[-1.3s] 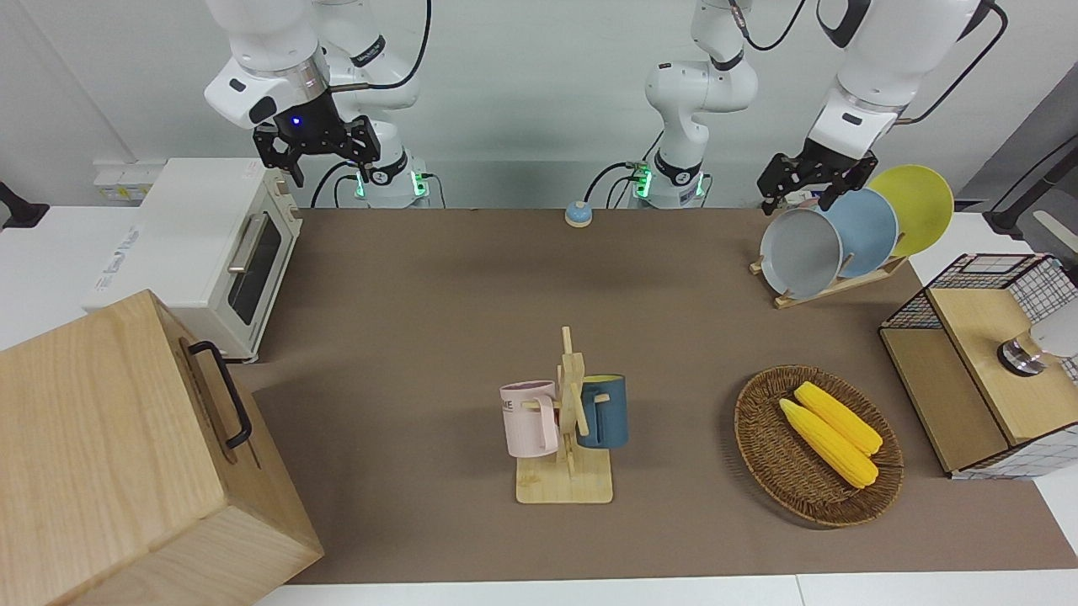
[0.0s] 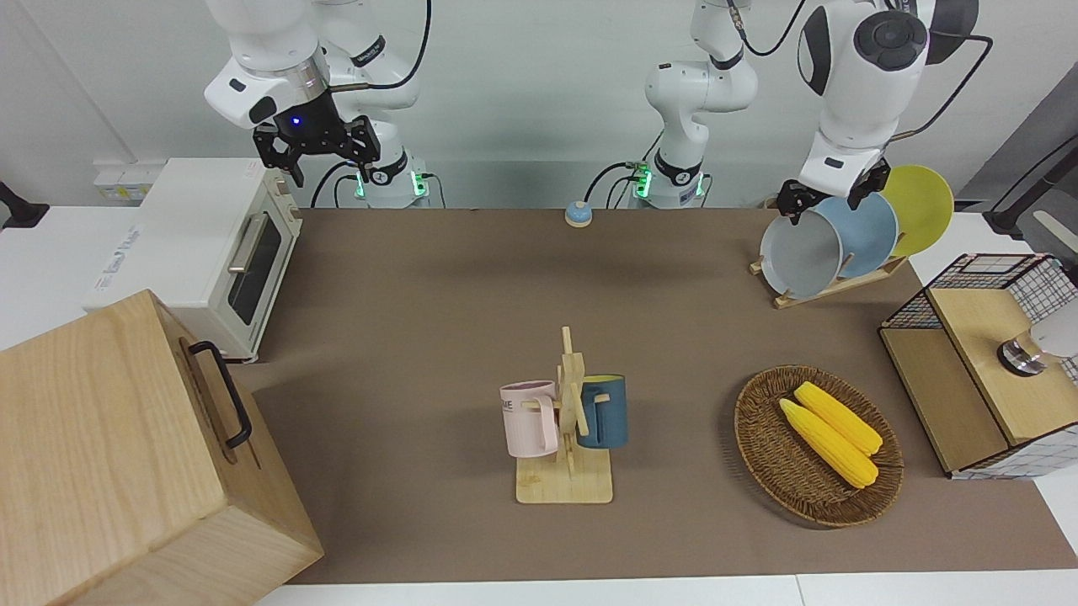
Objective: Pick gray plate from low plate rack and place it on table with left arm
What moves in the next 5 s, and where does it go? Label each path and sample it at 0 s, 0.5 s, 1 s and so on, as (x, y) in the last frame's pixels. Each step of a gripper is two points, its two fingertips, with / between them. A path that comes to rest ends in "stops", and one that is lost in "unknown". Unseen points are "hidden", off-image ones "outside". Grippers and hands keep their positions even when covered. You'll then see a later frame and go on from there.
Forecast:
gray plate: (802, 253) (802, 253) (802, 253) (802, 253) (795, 252) (772, 250) (748, 248) (721, 257) (693, 267) (681, 277) (686, 286)
right gripper: (793, 222)/(852, 209) (802, 228)/(840, 216) (810, 235)/(828, 226) (810, 239)/(822, 233) (805, 238)/(812, 232) (790, 233)/(792, 226) (775, 228)/(772, 220) (750, 238)/(746, 229) (723, 249)/(719, 241) (710, 256)/(706, 248) (713, 257)/(716, 249)

